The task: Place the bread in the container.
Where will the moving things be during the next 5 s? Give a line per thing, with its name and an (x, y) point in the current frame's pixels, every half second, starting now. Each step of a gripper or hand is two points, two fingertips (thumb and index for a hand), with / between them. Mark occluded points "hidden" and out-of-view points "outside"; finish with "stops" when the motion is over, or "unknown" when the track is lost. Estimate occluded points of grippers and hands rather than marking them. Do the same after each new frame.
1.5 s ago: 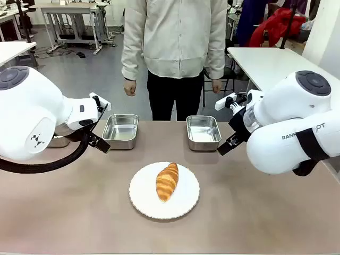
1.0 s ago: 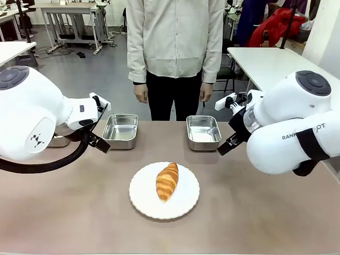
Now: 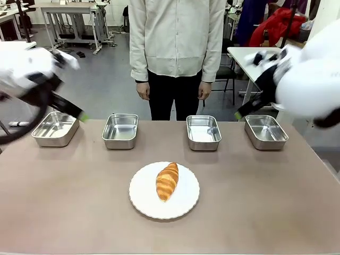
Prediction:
robot's left gripper: (90, 123)/(73, 113) (38, 107)/(34, 98) (37, 109)/(34, 101) (21, 103)/(18, 95) outside outside outside stops
robot's right gripper: (255, 109)/(236, 118) (294, 95)/(280, 102) (296, 96)/(283, 103) (307, 90)/(294, 96) (324, 78)/(316, 81) (320, 81)/(311, 83) stops

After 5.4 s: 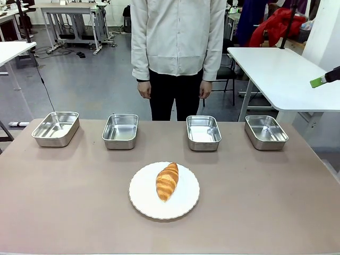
hand on the right: (200, 96)/(200, 98) (200, 95)/(200, 98) (200, 95)/(200, 98) (201, 95)/(201, 97) (200, 95)/(200, 97) (199, 95)/(199, 98) (199, 96)/(200, 98) (200, 96)/(200, 99) (200, 97)/(201, 100) (200, 100)/(202, 105) (198, 105)/(202, 111)

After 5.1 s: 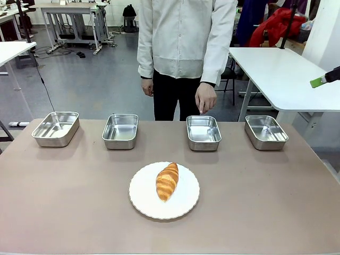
hand on the left: (152, 94)/(152, 96) (160, 95)/(160, 97) (162, 96)/(162, 99) (155, 97)/(155, 100) (148, 97)/(148, 100) stops
robot's right gripper: (320, 82)/(312, 84) (320, 82)/(312, 84) (320, 82)/(312, 84) (319, 81)/(311, 83) (270, 63)/(255, 60) (220, 95)/(196, 91) (214, 117)/(189, 111) (216, 116)/(191, 110) (190, 139)/(163, 134) (187, 161)/(160, 157) (184, 174)/(158, 170)

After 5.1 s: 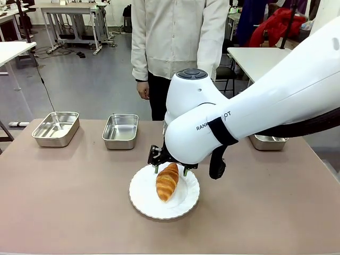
golden croissant: (167, 182) (167, 182) (167, 182) (167, 182) (166, 182) (166, 176) (175, 144) (198, 111) (209, 113) (209, 119) (209, 124)
robot's right gripper: (183, 175)/(157, 171) (179, 178)/(153, 175) (179, 182)/(154, 179) (176, 184)/(158, 182) (172, 184)/(160, 182) (170, 183)/(160, 182) (178, 142)/(167, 140) (200, 111)/(190, 110) (210, 115)/(202, 115) (210, 120)/(202, 119) (209, 124)/(201, 124)

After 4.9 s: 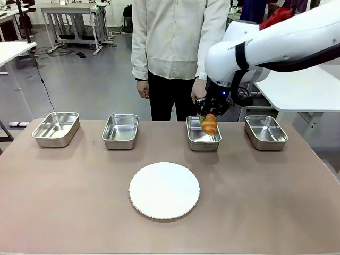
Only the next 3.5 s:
golden croissant: (209, 123) (208, 125) (207, 128) (206, 132) (198, 134) stops
hand on the right: (194, 103)/(199, 115) (194, 103)/(199, 115) (194, 102)/(199, 114) (193, 100)/(199, 112) (193, 100)/(199, 112) (195, 98)/(199, 106) (198, 95)/(200, 98) (199, 95)/(201, 97)
robot's right gripper: (209, 123)/(201, 123) (210, 126)/(198, 126) (211, 125)/(196, 125) (213, 124)/(193, 123) (213, 124)/(193, 123) (212, 123)/(193, 122) (221, 113)/(199, 115) (237, 129)/(212, 133)

